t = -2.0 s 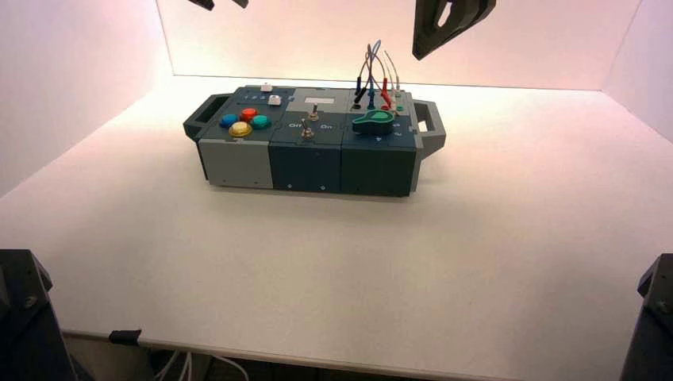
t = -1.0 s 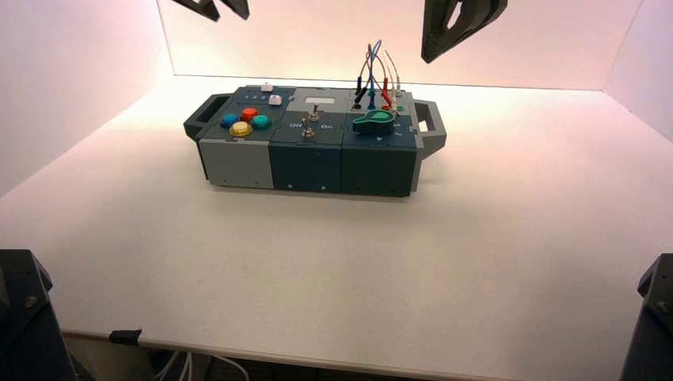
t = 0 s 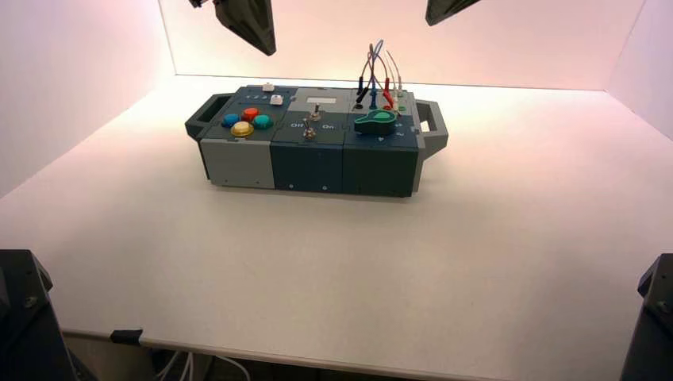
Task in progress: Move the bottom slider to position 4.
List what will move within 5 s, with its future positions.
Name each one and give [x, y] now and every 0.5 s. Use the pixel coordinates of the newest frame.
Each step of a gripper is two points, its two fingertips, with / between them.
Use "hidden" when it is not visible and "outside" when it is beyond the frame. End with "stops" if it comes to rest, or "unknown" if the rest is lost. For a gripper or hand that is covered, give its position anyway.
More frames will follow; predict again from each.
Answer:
robot's left gripper: [268, 43]/[269, 43] [264, 62]/[265, 62] [273, 65]/[274, 65] [282, 78]/[283, 78] [287, 88]/[287, 88] [286, 96]/[286, 96] [285, 95]/[285, 95] stops
robot's right gripper: [440, 15]/[440, 15] [431, 14]/[432, 14] [449, 20]/[449, 20] [451, 26]/[452, 26] stops

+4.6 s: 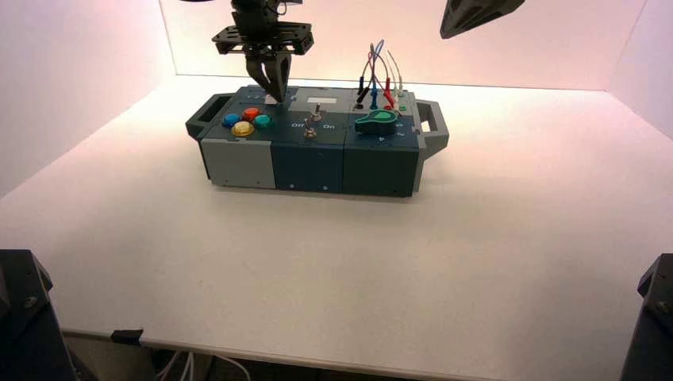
robot's left gripper: [281, 93]/[281, 93] [280, 93]/[281, 93] [280, 93]/[280, 93] [279, 94]/[279, 94] [278, 84]/[278, 84] [272, 52]/[272, 52] [240, 59]/[240, 59] [249, 80]/[249, 80] [257, 89]/[257, 89] [261, 95]/[261, 95] [261, 96]/[261, 96]

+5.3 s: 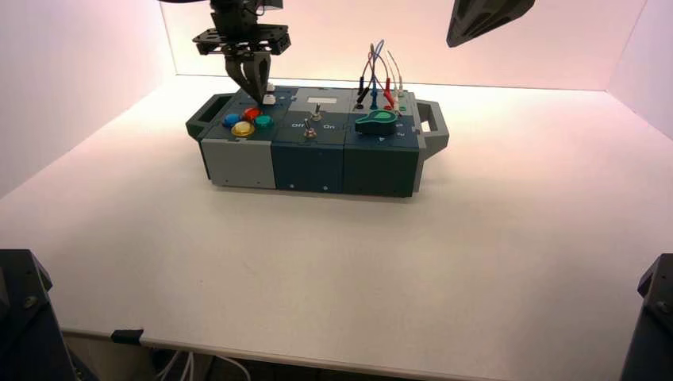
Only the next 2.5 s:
robot's left gripper: [262, 96]/[262, 96] [262, 96]/[262, 96] [261, 96]/[261, 96] [256, 80]/[256, 80] [239, 59]/[239, 59] [236, 21]/[236, 21]

